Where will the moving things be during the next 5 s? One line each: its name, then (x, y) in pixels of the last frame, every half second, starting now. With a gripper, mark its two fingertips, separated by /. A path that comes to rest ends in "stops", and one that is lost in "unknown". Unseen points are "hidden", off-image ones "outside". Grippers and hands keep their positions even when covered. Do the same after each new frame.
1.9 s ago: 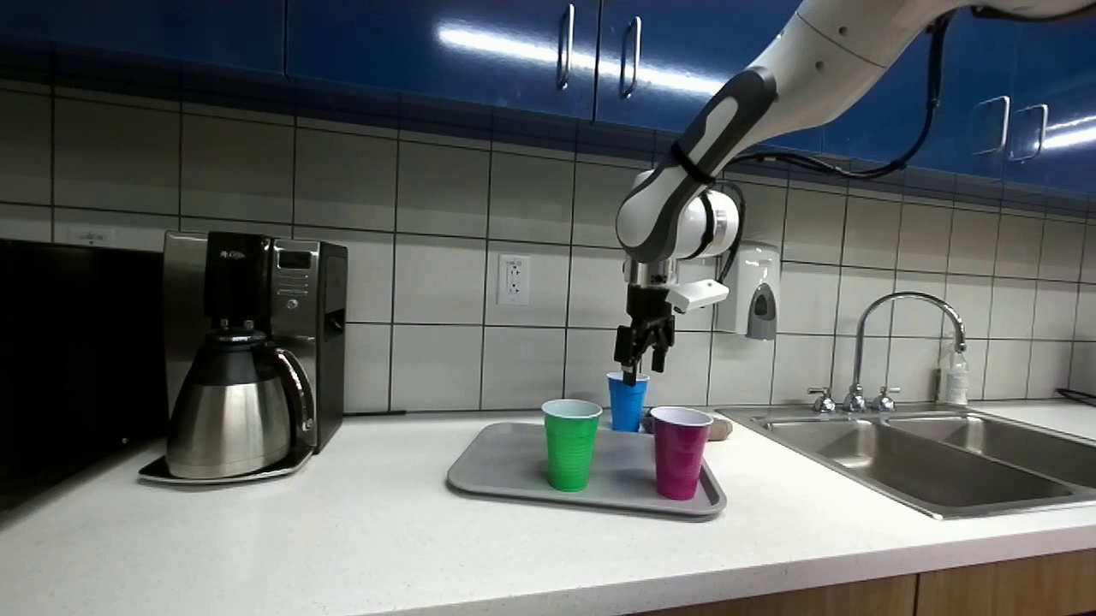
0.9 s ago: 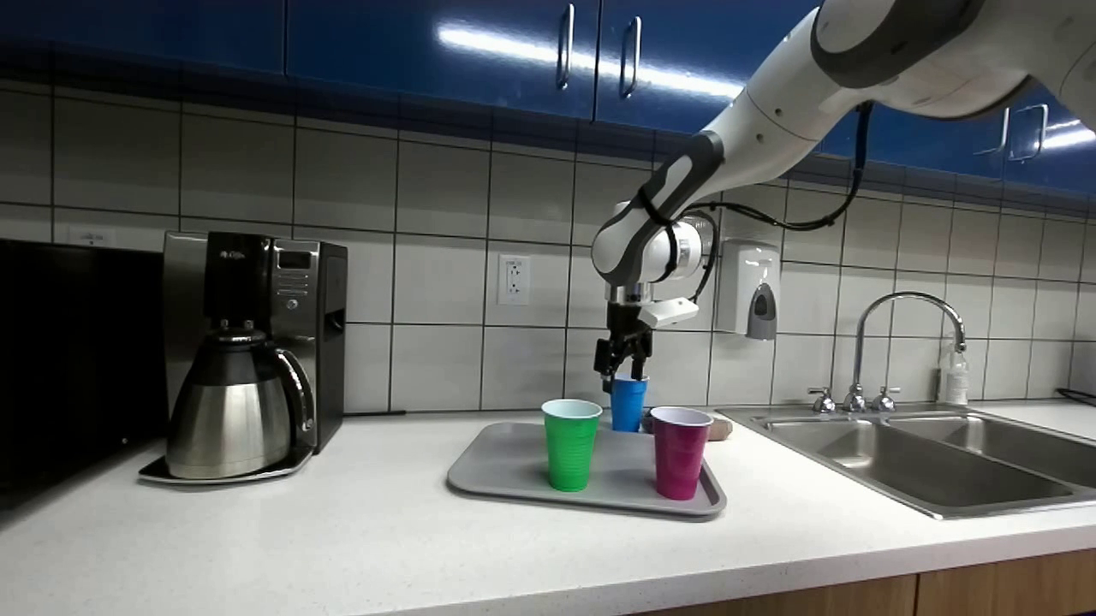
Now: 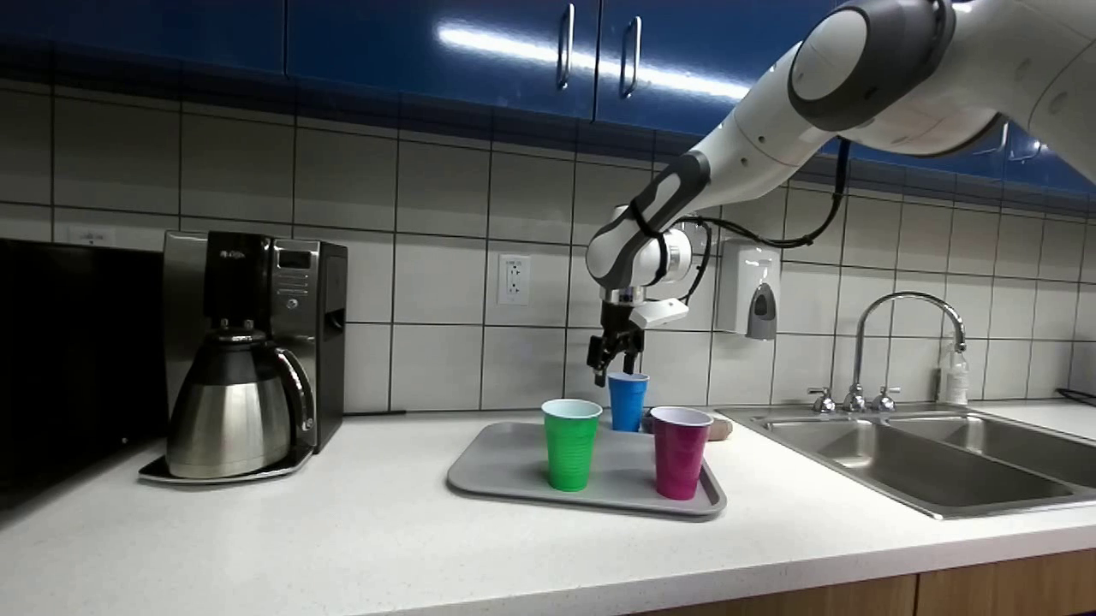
gripper: (626, 373)/(602, 386) (624, 377)/(600, 390) (622, 384)/(600, 396) (617, 391)/(608, 395) (616, 389)/(615, 390) (617, 389)/(615, 390) stops

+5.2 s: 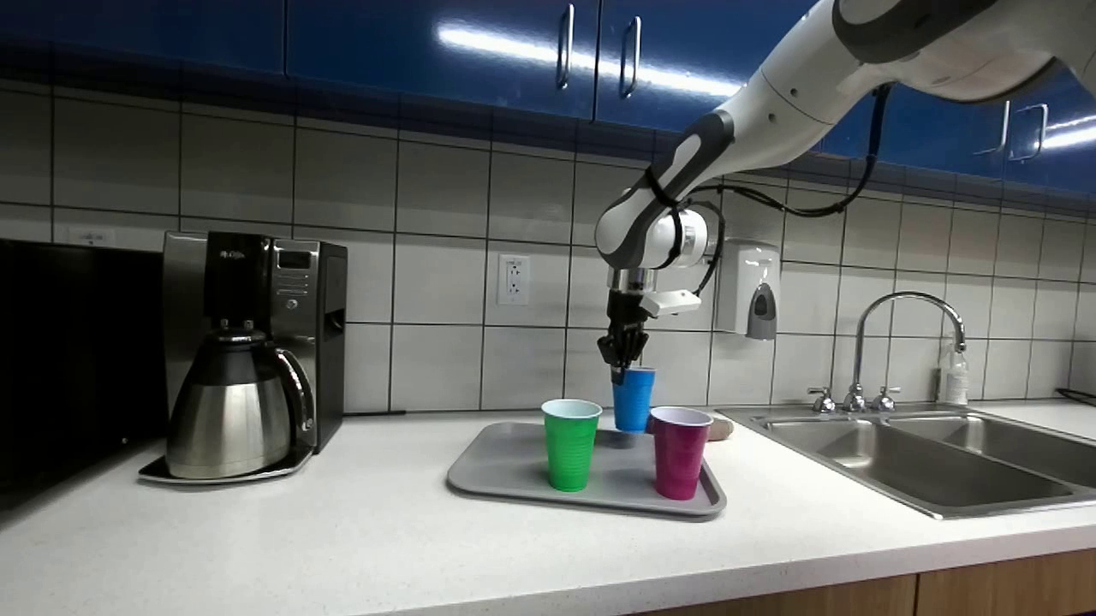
blue plastic cup: (632, 399) (625, 404) (620, 406) (620, 409) (621, 409) (622, 407) (625, 425) stops
gripper: (619, 383)/(618, 384) (612, 388)/(611, 388) (608, 389)/(608, 390) (608, 392)/(607, 393) (609, 392)/(609, 393) (610, 391)/(609, 392) (614, 414)/(613, 415) (615, 416)/(614, 417) (629, 428)/(620, 437) (638, 422)/(621, 439) (638, 419)/(620, 436)

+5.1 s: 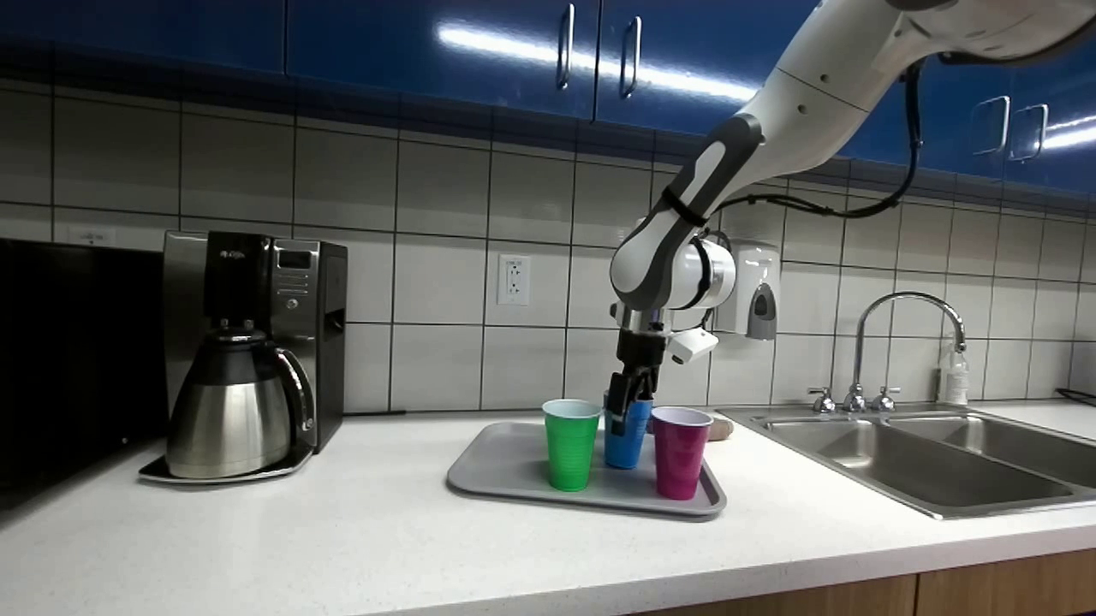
gripper: (637, 418)/(620, 435) (634, 411)/(617, 427) (630, 408)/(611, 425) (626, 407)/(607, 423) stops

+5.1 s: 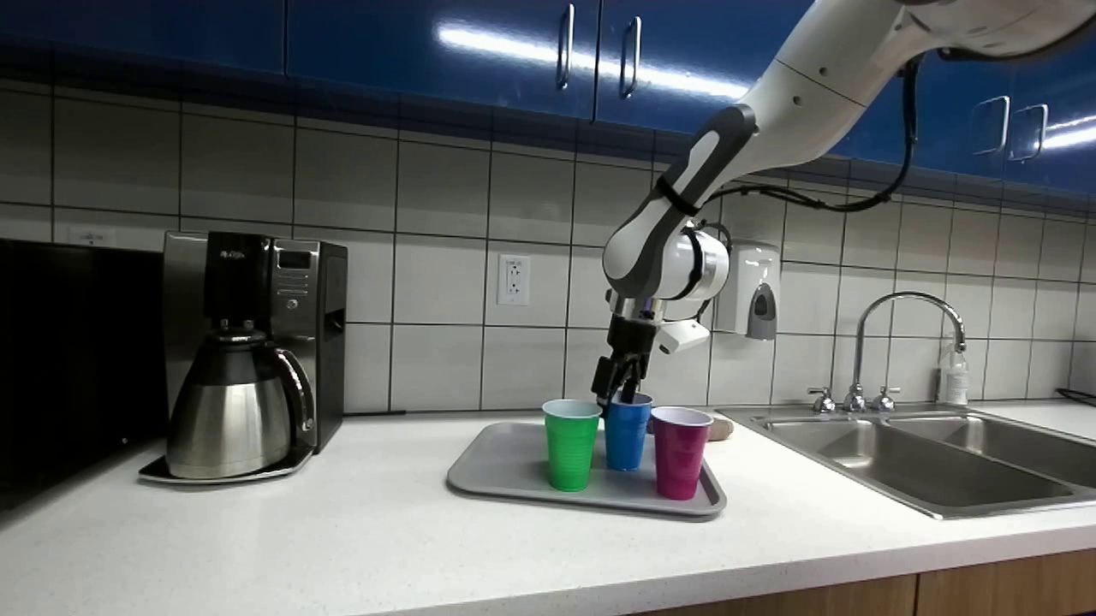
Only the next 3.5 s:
gripper: (624, 402)/(603, 417) (617, 389)/(596, 403) (612, 375)/(591, 388) (624, 367)/(604, 379) (641, 364)/(622, 377) (672, 357)/(655, 371) (714, 360)/(700, 375) (737, 367)/(720, 381)

